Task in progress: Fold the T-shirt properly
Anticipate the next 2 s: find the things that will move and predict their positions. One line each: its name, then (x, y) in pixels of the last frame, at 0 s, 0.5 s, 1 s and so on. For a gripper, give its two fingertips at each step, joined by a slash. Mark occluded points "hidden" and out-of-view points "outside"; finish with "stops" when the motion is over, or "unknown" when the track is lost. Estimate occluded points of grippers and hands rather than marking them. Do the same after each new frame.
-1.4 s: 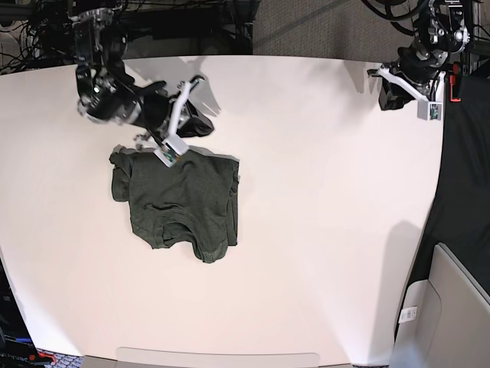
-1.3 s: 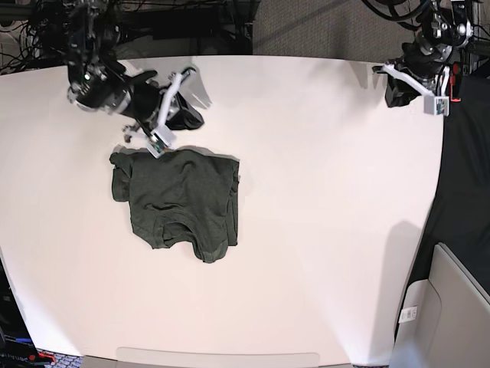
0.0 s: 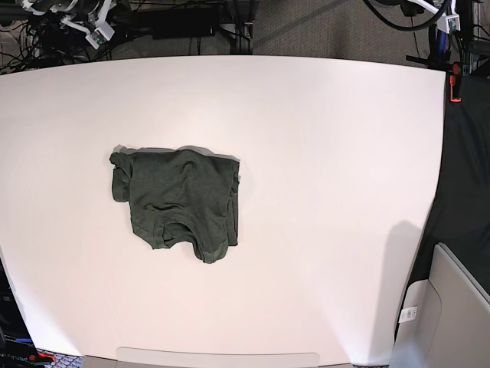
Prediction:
robot's left gripper: (412, 10)/(405, 11) outside outside outside outside
robot's right gripper: (127, 2)/(126, 3) outside outside (152, 6)/(151, 6) (172, 13)/(171, 13)

